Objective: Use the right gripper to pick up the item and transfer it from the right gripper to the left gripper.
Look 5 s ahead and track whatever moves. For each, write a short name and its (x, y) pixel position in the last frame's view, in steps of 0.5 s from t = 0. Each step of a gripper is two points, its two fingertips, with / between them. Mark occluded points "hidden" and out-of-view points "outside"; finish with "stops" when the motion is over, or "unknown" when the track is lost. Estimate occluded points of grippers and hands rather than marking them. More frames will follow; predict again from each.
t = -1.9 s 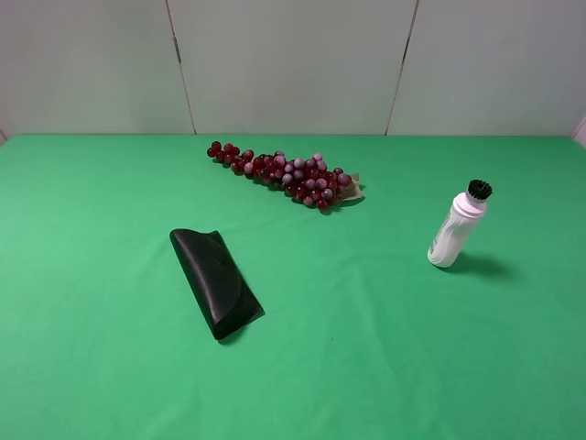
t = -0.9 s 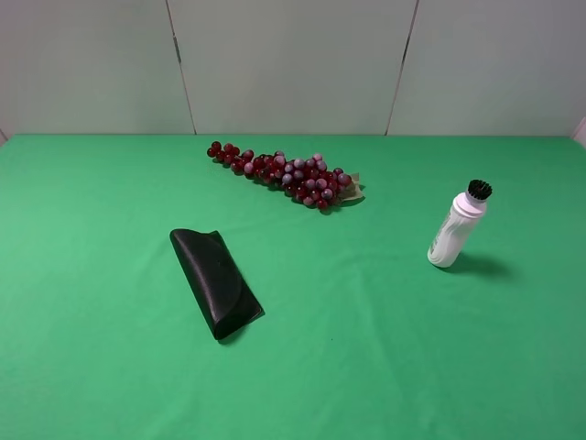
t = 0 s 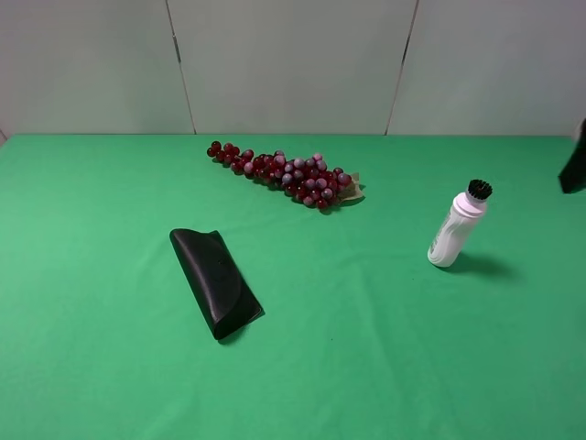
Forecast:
white bottle with black brush cap: (458, 226) (458, 226) (458, 226) (458, 227) (458, 227) (458, 227) (463, 206) (445, 172) (395, 163) (369, 147) (360, 138)
right gripper: (565, 191)/(584, 181) (455, 177)/(526, 166) (431, 204)/(499, 195) (435, 213)/(492, 206) (439, 221)/(484, 217) (443, 229)/(476, 228) (447, 208)/(481, 208) (431, 169)/(461, 175) (385, 155)/(410, 168) (360, 137)/(380, 156) (353, 126)/(373, 149)

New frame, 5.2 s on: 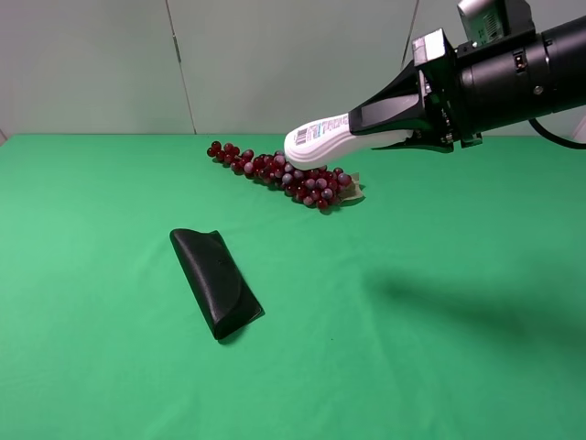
left gripper: outside outside outside (63, 110)/(105, 181) (167, 74)/(183, 157) (276, 82)/(277, 172) (338, 95)/(339, 182) (352, 100)/(354, 185) (356, 104)/(358, 187) (360, 108)/(362, 190) (371, 115)/(375, 171)

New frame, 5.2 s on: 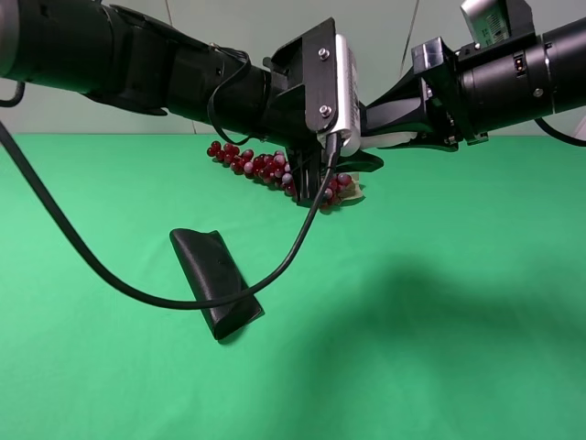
left gripper: (376, 119)/(382, 162) (377, 118)/(382, 161) (375, 115)/(381, 157) (373, 112)/(378, 154) stops
right gripper: (354, 124)/(374, 146) (354, 122)/(374, 147) (351, 101)/(391, 131) (400, 88)/(452, 121) (484, 91)/(534, 124) (537, 93)/(584, 126) outside outside outside outside outside

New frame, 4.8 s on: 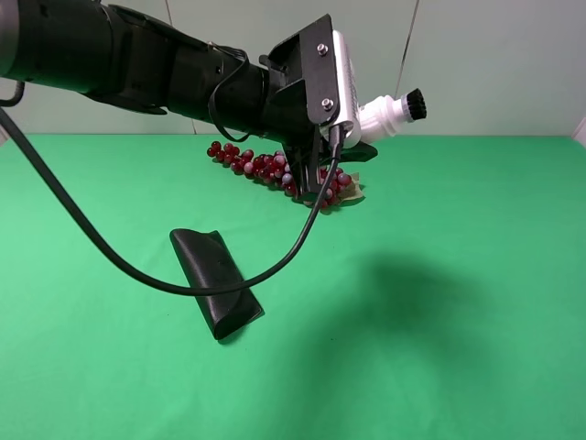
white bottle with black brush cap: (353, 128) (343, 132) (303, 147) (244, 135) (185, 145) (128, 164) (84, 187) (82, 189) (91, 208) (96, 213) (101, 219)
left gripper: (371, 111)/(376, 152) (359, 115)/(366, 154) (310, 138)/(323, 167) (241, 135)/(262, 157) (181, 145)/(208, 159) (123, 163)/(153, 171) (77, 188)/(107, 191) (75, 189)/(106, 192) (74, 200)/(106, 203) (42, 174)/(77, 177) (10, 148)/(48, 151)

